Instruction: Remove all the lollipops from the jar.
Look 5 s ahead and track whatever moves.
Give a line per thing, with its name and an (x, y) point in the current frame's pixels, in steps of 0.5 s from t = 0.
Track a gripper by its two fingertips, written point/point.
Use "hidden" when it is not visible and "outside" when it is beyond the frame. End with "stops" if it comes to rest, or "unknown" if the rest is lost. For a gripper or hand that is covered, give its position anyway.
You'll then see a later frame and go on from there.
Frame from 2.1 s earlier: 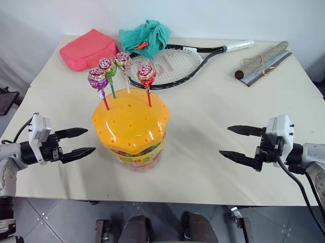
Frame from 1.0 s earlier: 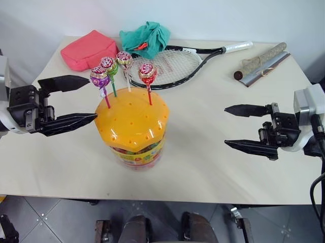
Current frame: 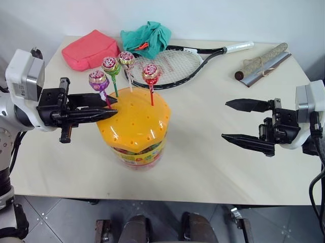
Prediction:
purple lollipop: (101, 87) (83, 88) (61, 86) (39, 85) (43, 132) (47, 136) stops
green lollipop: (111, 73) (109, 74) (109, 73) (108, 72) (107, 73) (106, 73) (106, 71) (106, 66) (107, 61) (84, 53) (65, 90)
left gripper: (118, 100)/(118, 111) (98, 99)/(98, 102) (73, 97)/(73, 100) (48, 95)/(48, 97) (49, 134)/(49, 137) (64, 99)/(68, 107) (82, 52)/(90, 66) (99, 56)/(103, 65) (116, 60)/(117, 64) (94, 53)/(95, 56) (71, 89)/(71, 91)
right gripper: (225, 104)/(221, 135) (224, 100)/(223, 134) (223, 98)/(225, 133) (222, 95)/(227, 133) (218, 98)/(221, 133) (219, 95)/(221, 131) (223, 92)/(222, 128) (227, 92)/(225, 127) (231, 91)/(227, 127) (231, 88)/(226, 124) (226, 86)/(223, 122)

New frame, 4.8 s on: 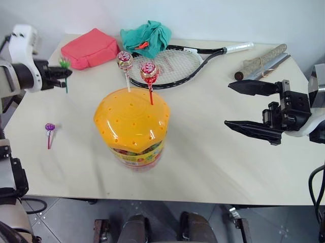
purple lollipop: (49, 134) (49, 134) (47, 135) (45, 136) (43, 136) (41, 138) (39, 139) (39, 139) (37, 140) stops
green lollipop: (65, 71) (66, 119) (69, 114) (71, 109) (72, 106) (70, 107) (69, 107) (68, 107) (66, 108) stops
red lollipop: (149, 79) (149, 79) (147, 80) (145, 80) (143, 79) (142, 72) (142, 65) (193, 54) (241, 93) (241, 126) (238, 128)
white-stick lollipop: (125, 67) (125, 67) (123, 67) (122, 67) (119, 67) (116, 68) (112, 68) (112, 69) (110, 70) stops
left gripper: (72, 71)/(72, 73) (69, 116)/(70, 118) (77, 94)/(80, 105) (85, 73)/(89, 92) (84, 66)/(87, 95) (73, 81)/(75, 112) (63, 95)/(63, 129) (57, 99)/(56, 134) (53, 97)/(50, 131) (54, 97)/(51, 130) (62, 93)/(58, 126)
right gripper: (227, 86)/(224, 122) (223, 87)/(221, 122) (216, 80)/(212, 115) (208, 73)/(203, 109) (190, 71)/(186, 103) (168, 73)/(165, 94) (145, 76)/(144, 85) (188, 67)/(187, 70) (238, 100)/(237, 102) (248, 112)/(237, 121) (203, 80)/(194, 102)

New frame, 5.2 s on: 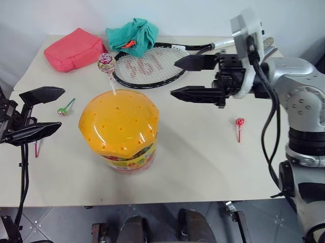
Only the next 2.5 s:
purple lollipop: (36, 141) (28, 146) (28, 146) (29, 146) stops
green lollipop: (64, 109) (57, 112) (57, 112) (58, 112) stops
red lollipop: (240, 128) (232, 126) hidden hidden hidden (235, 125)
white-stick lollipop: (108, 70) (98, 72) (98, 72) (152, 88) (221, 111) (275, 131)
left gripper: (66, 91)/(62, 124) (57, 99)/(57, 134) (54, 102)/(56, 138) (53, 102)/(55, 135) (51, 102)/(52, 133) (49, 103)/(51, 130)
right gripper: (174, 64)/(170, 93) (114, 66)/(117, 96) (86, 76)/(87, 89) (143, 92)/(143, 97) (215, 112)/(214, 115) (272, 130)/(270, 133)

